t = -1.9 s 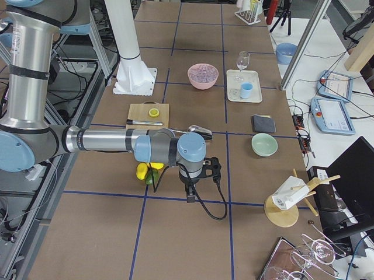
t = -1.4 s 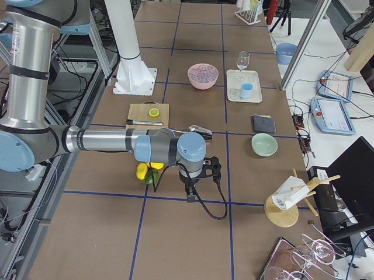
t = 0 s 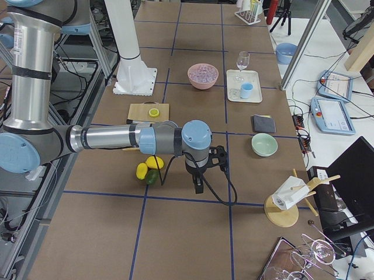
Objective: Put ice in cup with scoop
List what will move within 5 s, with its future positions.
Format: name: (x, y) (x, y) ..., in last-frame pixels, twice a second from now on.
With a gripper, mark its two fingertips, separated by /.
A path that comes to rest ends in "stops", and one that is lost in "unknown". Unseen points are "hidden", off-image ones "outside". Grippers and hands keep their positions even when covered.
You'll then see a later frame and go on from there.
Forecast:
robot's left gripper: outside outside (232, 5)/(223, 10) (223, 25)/(212, 28) (214, 45)/(203, 45) (207, 63)/(195, 64) (205, 69)/(193, 70) stops
robot's right gripper: (195, 169)/(198, 189) (197, 166)/(201, 186) (199, 159)/(202, 178) (199, 153)/(203, 172) (199, 152)/(203, 171) (199, 152)/(203, 171) (199, 152)/(203, 171) (199, 152)/(202, 171) (199, 136)/(201, 154) (195, 122)/(194, 138) (186, 120)/(185, 134)

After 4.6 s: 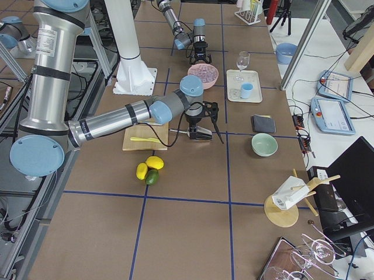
metal ice scoop: (197, 133) (197, 133) (197, 133) (197, 133) (199, 128) (201, 122) (202, 112) (202, 99) (202, 88) (202, 77) (201, 75)
robot's right gripper: (194, 121)/(192, 137) (186, 120)/(184, 133) (182, 121)/(180, 133) (179, 126)/(178, 135) (178, 129)/(178, 132) (181, 121)/(181, 124) (184, 118)/(186, 121) (189, 108)/(192, 110) (190, 87)/(193, 89) (193, 78)/(196, 79) (193, 72)/(197, 72)

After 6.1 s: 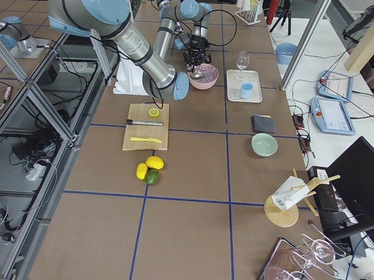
metal ice scoop: (196, 74) (198, 73) (200, 72) (201, 74) (202, 77) (202, 79) (203, 80) (202, 79) (203, 78) (204, 77) (209, 77)
robot's right gripper: (189, 72)/(192, 73) (189, 72)/(192, 73) (192, 73)/(195, 74) (194, 76)/(197, 76) (195, 80)/(198, 81) (194, 83)/(197, 84) (194, 86)/(197, 87) (192, 86)/(195, 87) (192, 85)/(194, 86) (190, 84)/(192, 85) (196, 83)/(199, 84)

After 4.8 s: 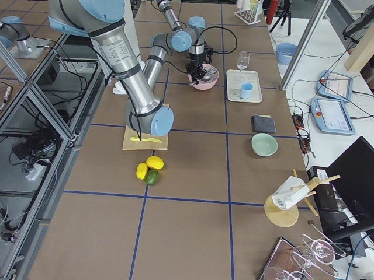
metal ice scoop: (205, 76) (218, 79) (231, 81) (241, 83) (240, 82) (239, 81) (238, 80) (238, 80) (239, 80) (236, 81) (230, 87)
robot's right gripper: (192, 84)/(195, 85) (207, 80)/(210, 82) (221, 83)/(223, 85) (225, 86)/(228, 88) (225, 83)/(228, 85) (225, 82)/(228, 83) (226, 81)/(229, 83) (226, 80)/(229, 82) (226, 80)/(229, 82) (228, 77)/(230, 79) (215, 80)/(216, 83)

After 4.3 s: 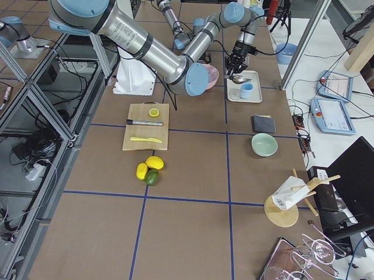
metal ice scoop: (239, 79) (233, 84) (226, 90) (214, 107) (202, 123) (196, 131) stops
robot's right gripper: (227, 79)/(230, 81) (224, 76)/(226, 78) (205, 89)/(205, 91) (193, 111)/(193, 113) (181, 121)/(181, 124) (177, 127)/(176, 130) (176, 128)/(175, 131) (175, 129)/(175, 131) (176, 129)/(175, 132) (177, 127)/(176, 134) (191, 121)/(189, 134)

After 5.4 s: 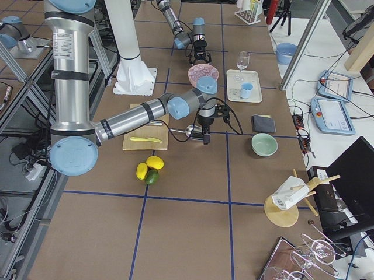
robot's left gripper: (206, 70)/(194, 70) (209, 67)/(197, 68) (225, 49)/(214, 52) (236, 21)/(228, 25) (237, 3)/(232, 7) outside outside stops
robot's right gripper: (204, 130)/(206, 144) (201, 155)/(206, 172) (188, 167)/(191, 187) (188, 168)/(190, 188) (189, 168)/(190, 189) (190, 168)/(191, 188) (190, 169)/(191, 189) stops

